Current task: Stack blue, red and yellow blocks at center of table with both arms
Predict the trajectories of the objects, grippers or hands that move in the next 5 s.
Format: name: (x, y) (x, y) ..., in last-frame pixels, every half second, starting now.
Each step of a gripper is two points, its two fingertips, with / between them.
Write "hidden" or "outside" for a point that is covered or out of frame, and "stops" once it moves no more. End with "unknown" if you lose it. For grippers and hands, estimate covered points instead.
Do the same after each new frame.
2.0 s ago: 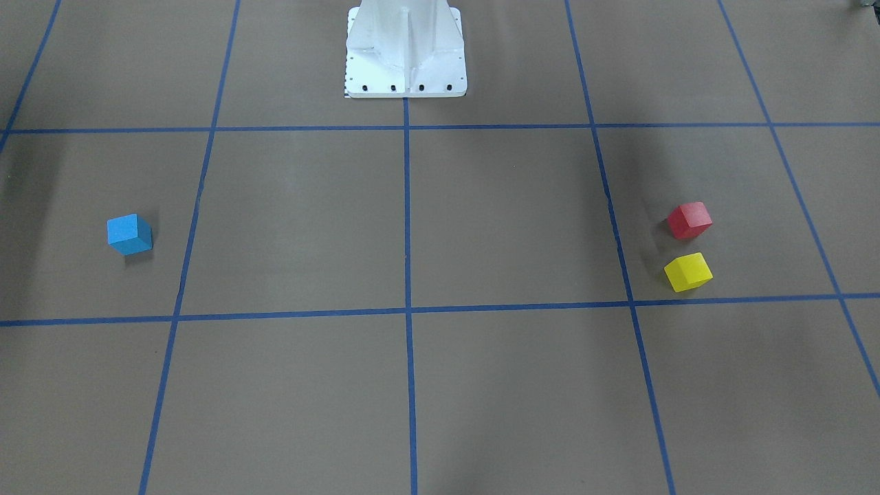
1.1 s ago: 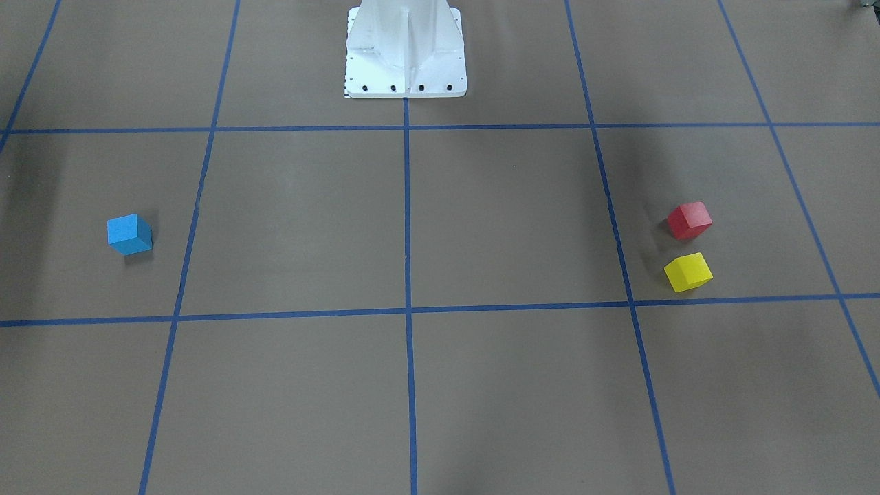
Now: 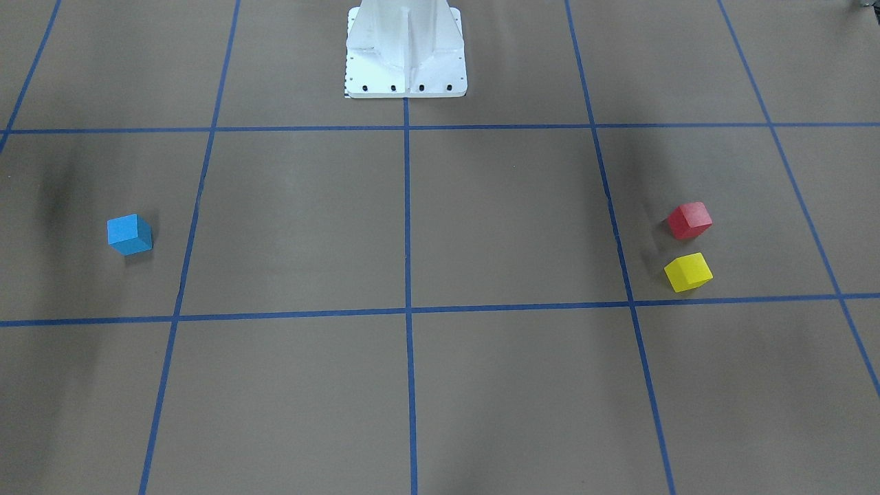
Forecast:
blue block: (129, 234) (129, 234) (129, 235) (128, 237) (127, 239) (192, 253) (289, 274) (368, 289) (391, 282) (414, 276) (418, 275)
robot's right gripper: (44, 245)/outside (117, 235)/(66, 249) (143, 226)/(95, 240) (148, 226)/(103, 239) (139, 233)/(111, 241) (177, 256)/(146, 263) (309, 278)/(277, 286) (388, 278)/(358, 285) (416, 272)/(387, 277) (430, 265)/(388, 269) (415, 268)/(363, 271)

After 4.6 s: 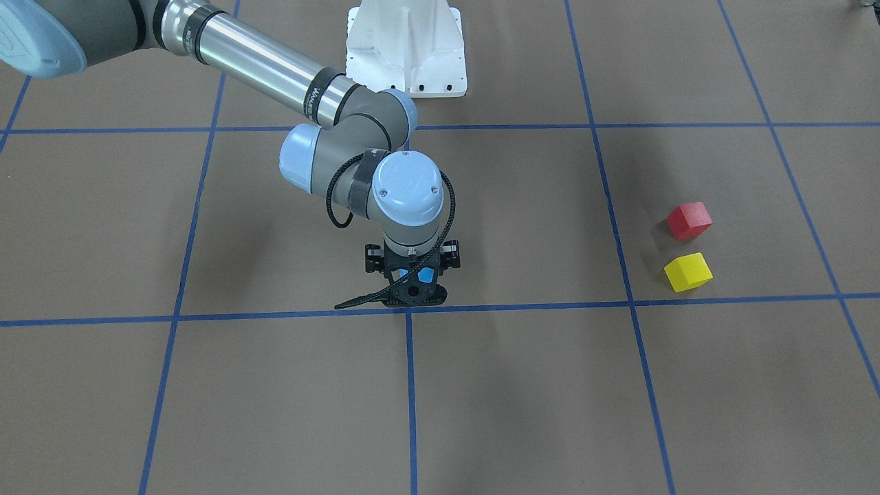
red block: (689, 220) (689, 220) (689, 220) (688, 220) (687, 221) (686, 221) (677, 218) (651, 208) (588, 213) (475, 237) (421, 251)
robot's left gripper: outside outside (819, 215)/(770, 223) (730, 211)/(688, 220) (708, 212)/(667, 221) (705, 215)/(667, 223) (691, 214)/(667, 219) (656, 197)/(630, 204) (560, 211)/(532, 219) (464, 242)/(435, 253) (427, 246)/(399, 257)
robot's right gripper: (431, 265)/(384, 269) (405, 269)/(352, 272) (292, 294)/(230, 298) (213, 315)/(147, 320) (203, 317)/(136, 322) (199, 312)/(133, 317) (194, 310)/(128, 315) (185, 310)/(120, 314) (172, 308)/(106, 314) stops

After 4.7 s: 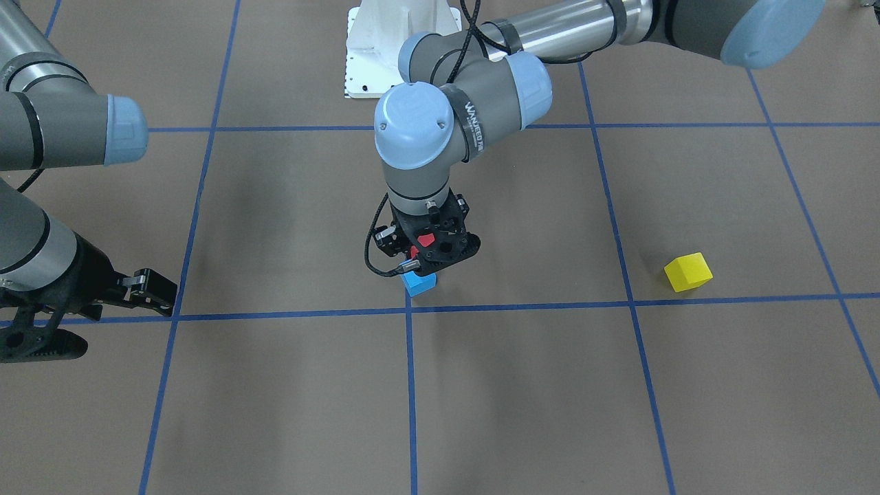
red block: (422, 249) (420, 253) (418, 257) (415, 261) stops

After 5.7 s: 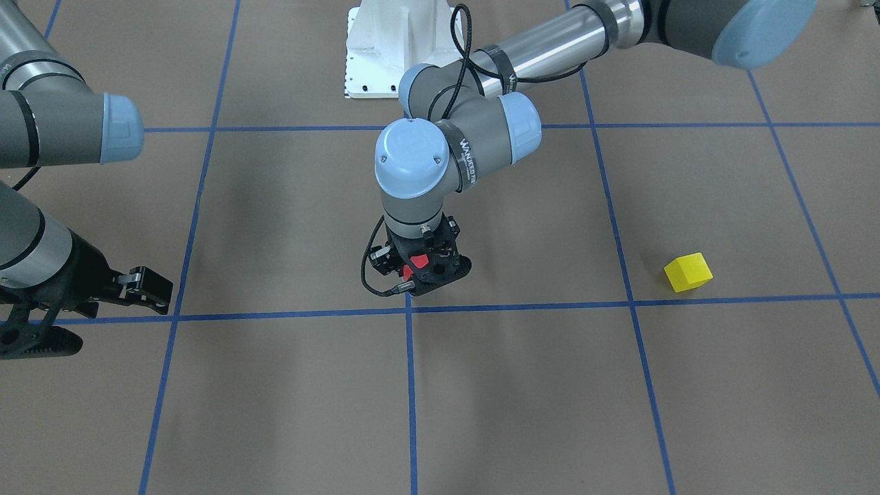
yellow block: (687, 272) (687, 272) (687, 272) (687, 272) (687, 272) (687, 272) (687, 272) (687, 272) (687, 272) (684, 268) (635, 252)
robot's left gripper: (428, 261)/(400, 272) (437, 257)/(389, 275) (441, 252)/(390, 270) (550, 226)/(497, 238) (662, 232)/(611, 241) (710, 247)/(661, 255) (721, 278)/(674, 286) (719, 283)/(673, 292) (715, 278)/(670, 286) (701, 271)/(675, 276) (674, 249)/(646, 255)

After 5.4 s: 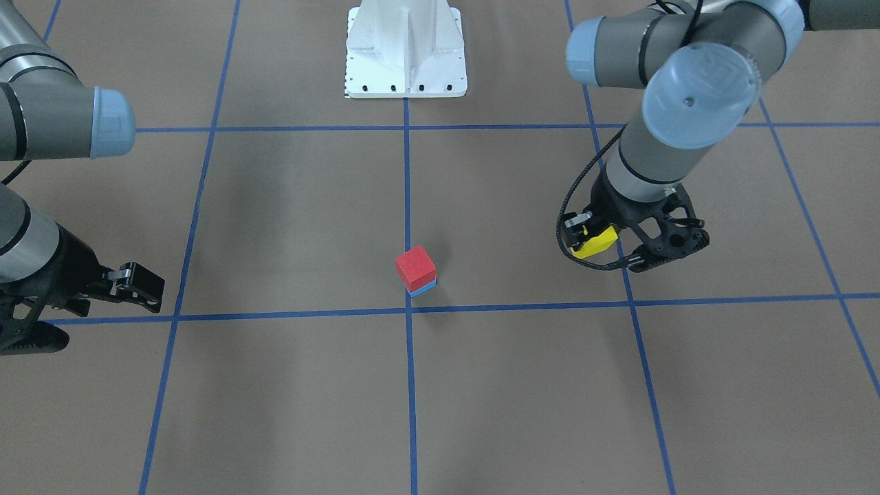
yellow block: (594, 238) (521, 247) (448, 256) (417, 259) stops
robot's left gripper: (608, 236)/(577, 246) (471, 246)/(440, 261) (431, 259)/(401, 273) (431, 253)/(402, 267) (431, 252)/(403, 267) (434, 257)/(406, 272) (440, 258)/(408, 275) (444, 247)/(395, 273) (530, 223)/(474, 235) (772, 223)/(713, 223) outside/(864, 206)
robot's right gripper: (156, 305)/(89, 311) (157, 304)/(90, 310) (158, 304)/(90, 310) (157, 304)/(90, 310) (158, 304)/(90, 310) (157, 304)/(90, 310) (157, 304)/(89, 310) (154, 304)/(87, 311) (110, 313)/(39, 321) outside outside

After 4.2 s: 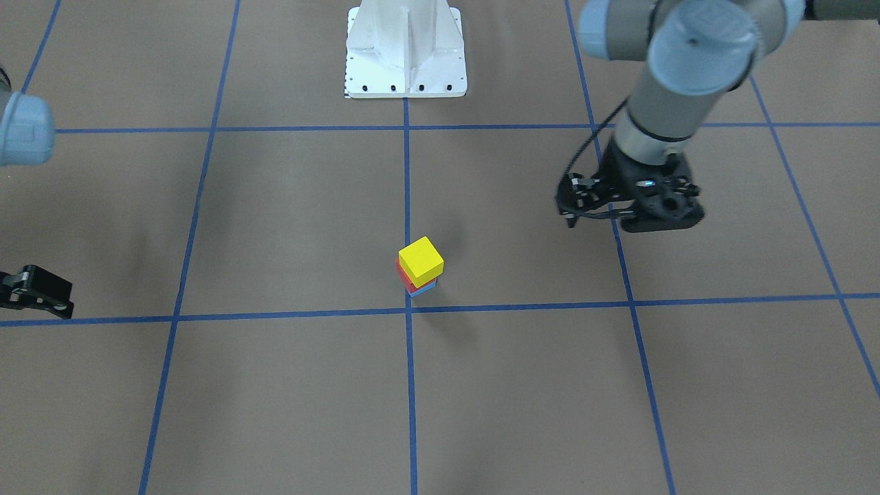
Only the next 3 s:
robot's left gripper: (622, 221)/(565, 225) (850, 219)/(790, 218) outside outside outside outside outside
robot's right gripper: (67, 313)/outside outside outside outside outside outside outside

